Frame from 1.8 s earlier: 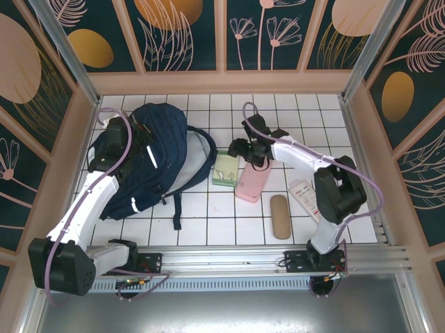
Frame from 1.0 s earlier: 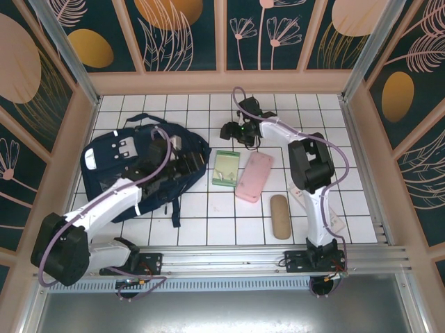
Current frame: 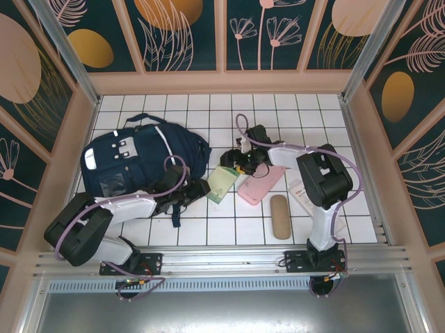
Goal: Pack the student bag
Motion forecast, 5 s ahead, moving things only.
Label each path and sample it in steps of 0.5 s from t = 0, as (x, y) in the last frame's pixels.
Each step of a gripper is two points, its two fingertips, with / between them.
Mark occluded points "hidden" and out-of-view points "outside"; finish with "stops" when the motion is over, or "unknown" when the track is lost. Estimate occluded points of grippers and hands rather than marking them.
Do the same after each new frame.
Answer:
navy blue backpack: (141, 167) (140, 167) (139, 167) (138, 166) (138, 166) (138, 166) (138, 166) (138, 166) (142, 165) (151, 162) (182, 157)
green notebook: (222, 182) (220, 185) (219, 188) (218, 191) (226, 181) (235, 171) (242, 166) (245, 170) (249, 172) (256, 171) (273, 172)
robot's left gripper: (197, 195)/(208, 188) (195, 194)/(203, 189) (197, 189)/(198, 188) (200, 188)/(200, 188) (194, 188)/(203, 183) (205, 176)/(215, 171) (162, 138)/(175, 129) (154, 148)/(167, 138) (166, 141)/(172, 136) (175, 131)/(176, 130) (204, 132)/(204, 132)
robot's right gripper: (221, 165)/(234, 170) (220, 172)/(232, 176) (220, 180)/(230, 185) (216, 183)/(222, 187) (222, 183)/(224, 184) (228, 172)/(230, 174) (245, 163)/(247, 164) (246, 168)/(249, 169) (248, 169)/(251, 170) (257, 167)/(260, 168) (274, 167)/(277, 169)

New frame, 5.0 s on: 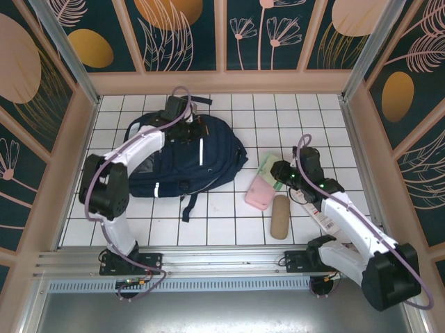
green notebook: (273, 172) (260, 164) (233, 156) hidden hidden hidden hidden hidden hidden hidden hidden
robot's left gripper: (204, 132)/(205, 132) (182, 118)/(183, 118) (181, 121)/(181, 121) (181, 122)/(181, 121) (176, 120)/(177, 119) (170, 118)/(171, 117) (168, 117)/(168, 116) (169, 125)/(170, 125) (177, 135)/(177, 135) stops
robot's right gripper: (274, 168)/(277, 169) (262, 160)/(265, 162) (236, 153)/(237, 155) (191, 148)/(193, 151) (166, 147)/(177, 154) (173, 147)/(190, 155) (184, 146)/(202, 151) (242, 141)/(263, 149) (266, 175)/(289, 184) (263, 204)/(285, 208) (272, 214)/(295, 218)

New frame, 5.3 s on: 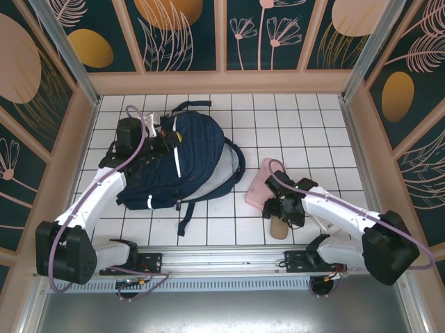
brown glasses case: (280, 217) (281, 211) (281, 205) (248, 162) (226, 149) hidden hidden hidden hidden hidden hidden
robot's left gripper: (179, 137)/(179, 137) (178, 137)/(179, 137) (178, 134)/(178, 134) (179, 126)/(180, 126) (184, 124)/(184, 123) (183, 121)/(183, 121) (179, 116)/(179, 116) (176, 117)/(176, 117) (173, 116)/(173, 116) (173, 120)/(173, 120) (207, 138)/(208, 138)
robot's right gripper: (270, 216)/(292, 221) (270, 216)/(286, 221) (274, 203)/(288, 208) (237, 156)/(250, 161) (202, 148)/(211, 153) (163, 152)/(171, 158) (154, 149)/(168, 156) (165, 157)/(180, 162) (176, 153)/(191, 157) (205, 148)/(224, 153) (259, 164)/(279, 175)

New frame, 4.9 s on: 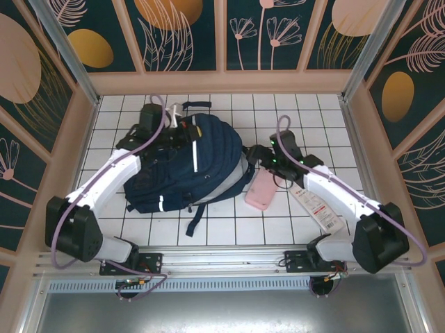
navy blue backpack: (186, 165) (190, 170) (195, 171) (196, 171) (197, 171) (198, 168) (198, 164) (196, 161) (194, 158) stops
pink pencil case: (265, 184) (265, 184) (267, 183) (270, 181) (272, 180) (276, 176) (279, 172) (266, 160) (231, 151) hidden hidden
robot's left gripper: (199, 133)/(199, 133) (225, 159)/(226, 159) (231, 165)/(232, 165) (235, 166)/(236, 166) (235, 166)/(236, 166) (229, 157)/(230, 157) (213, 130)/(213, 130) (197, 127)/(197, 127) (188, 122)/(188, 122) stops
robot's right gripper: (251, 155)/(272, 165) (264, 176)/(280, 190) (262, 175)/(275, 190) (257, 166)/(269, 180) (261, 173)/(274, 186) (273, 175)/(276, 177) (279, 168)/(283, 172) (267, 154)/(271, 157) (222, 147)/(226, 149) (179, 149)/(190, 156) (188, 146)/(207, 153)

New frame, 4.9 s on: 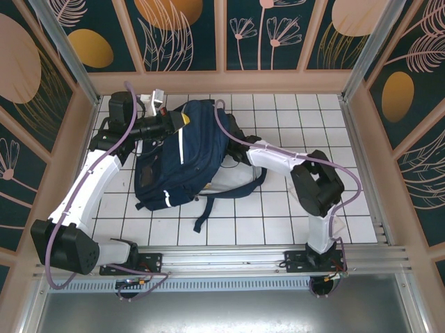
navy blue backpack: (194, 157) (194, 157) (196, 165) (197, 166) stops
flat white stationery pack: (316, 207) (316, 207) (316, 207) (314, 207) (280, 210) (268, 214) (264, 216) (264, 216) (264, 216) (257, 219) (228, 213)
robot's left gripper: (187, 120)/(188, 119) (185, 118)/(185, 118) (208, 135)/(208, 135) (210, 137)/(210, 137) (211, 138)/(211, 137) (211, 138)/(211, 138) (211, 140)/(212, 140) (212, 141)/(212, 141) (212, 142)/(213, 142) stops
robot's right gripper: (186, 146)/(204, 153) (208, 146)/(227, 153) (310, 156)/(326, 176) (319, 188)/(331, 209) (278, 191)/(293, 208) (264, 199)/(278, 213) (258, 197)/(268, 208) (271, 210)/(288, 223) (265, 211)/(281, 223) (251, 205)/(266, 218) (235, 199)/(244, 208)

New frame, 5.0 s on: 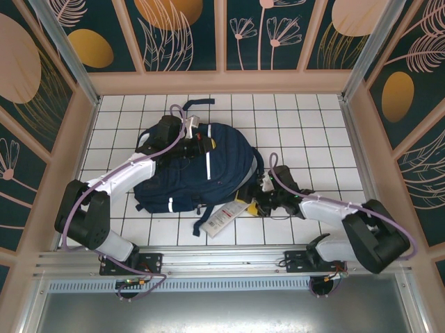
navy blue backpack: (197, 169) (195, 168) (193, 166) (191, 163) (191, 163) (190, 162) (191, 164) (193, 167) (195, 168) (196, 168) (199, 161)
flat white stationery pack: (228, 213) (222, 212) (234, 204) (245, 185) (237, 157) hidden hidden hidden hidden hidden hidden
robot's left gripper: (213, 145)/(213, 145) (212, 144)/(212, 144) (196, 134)/(196, 134) (193, 133)/(193, 132) (194, 129)/(194, 129) (194, 127)/(194, 127) (193, 126)/(193, 126) (195, 131)/(195, 131) (220, 151)/(227, 150) (179, 164)/(191, 160) (159, 199)/(178, 184)
robot's right gripper: (236, 199)/(245, 208) (238, 205)/(239, 206) (248, 197)/(248, 197) (268, 181)/(268, 181) (259, 149)/(259, 149) (204, 153)/(205, 153) (201, 150)/(213, 160) (248, 147)/(261, 158) (254, 131)/(268, 142) (238, 130)/(252, 139) (238, 143)/(247, 149)

